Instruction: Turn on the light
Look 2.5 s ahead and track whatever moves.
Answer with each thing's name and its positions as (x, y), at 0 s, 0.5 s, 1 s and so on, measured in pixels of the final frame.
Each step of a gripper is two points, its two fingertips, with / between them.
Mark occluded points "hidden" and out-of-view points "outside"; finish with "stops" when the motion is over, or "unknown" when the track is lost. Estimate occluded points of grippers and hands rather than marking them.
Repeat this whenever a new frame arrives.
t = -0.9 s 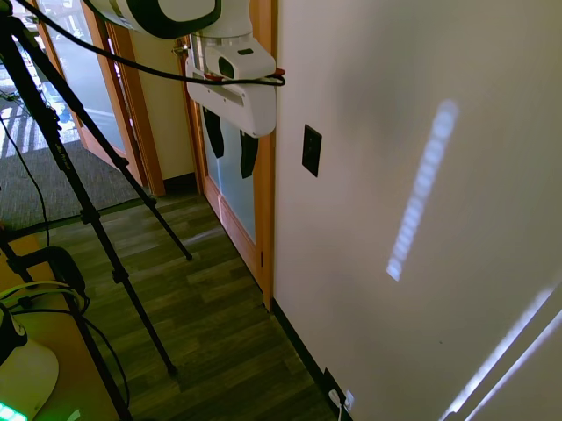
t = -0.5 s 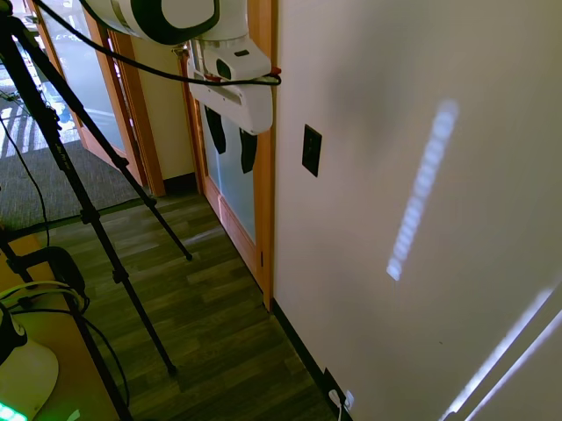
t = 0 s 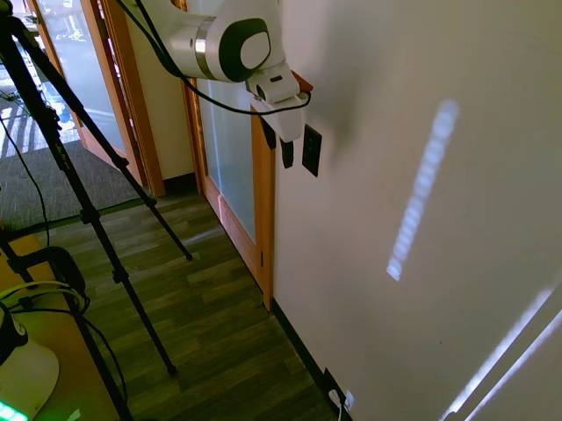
robot gripper: (272, 148)/(288, 168) (295, 153)/(308, 172) (301, 153)/(314, 170) (303, 157)/(315, 172) (305, 156)/(316, 170) (309, 152)/(318, 163)

